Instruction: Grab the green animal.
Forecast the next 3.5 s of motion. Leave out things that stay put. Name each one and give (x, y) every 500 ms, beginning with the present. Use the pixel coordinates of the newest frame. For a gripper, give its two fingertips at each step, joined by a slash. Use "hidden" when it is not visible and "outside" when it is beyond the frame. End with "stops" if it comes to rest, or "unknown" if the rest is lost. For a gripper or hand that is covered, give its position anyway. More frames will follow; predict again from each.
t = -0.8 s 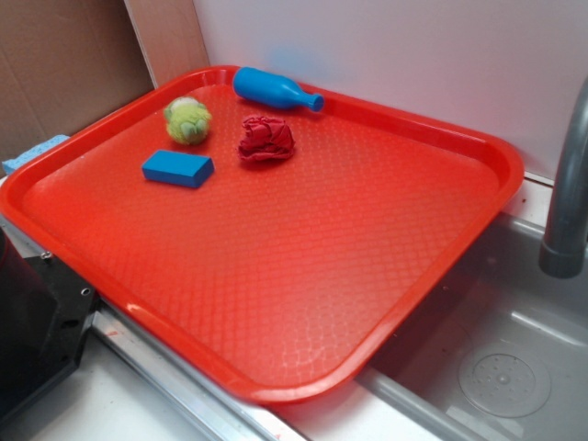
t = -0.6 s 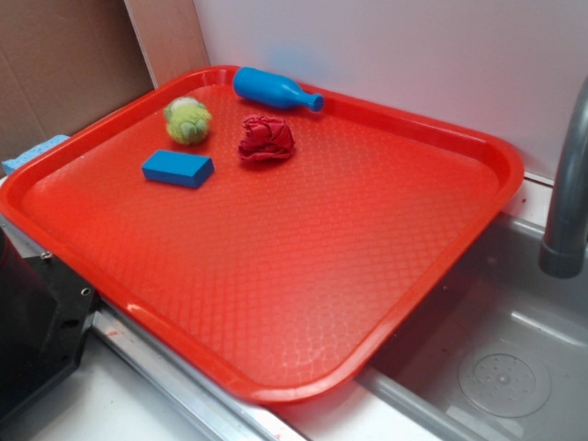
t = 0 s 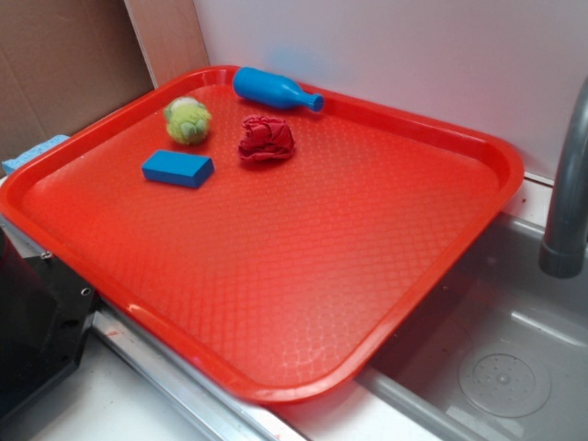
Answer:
green plush animal: (187, 121) (187, 121) (187, 121) (187, 121) (188, 121) (191, 120) (182, 96) (174, 49)
robot's right gripper: outside (61, 20)/outside (104, 53)/(172, 30) (130, 92)/(193, 74) (151, 118)/(209, 101) (165, 135)/(217, 119) (167, 125)/(205, 116) (171, 75)/(213, 69)

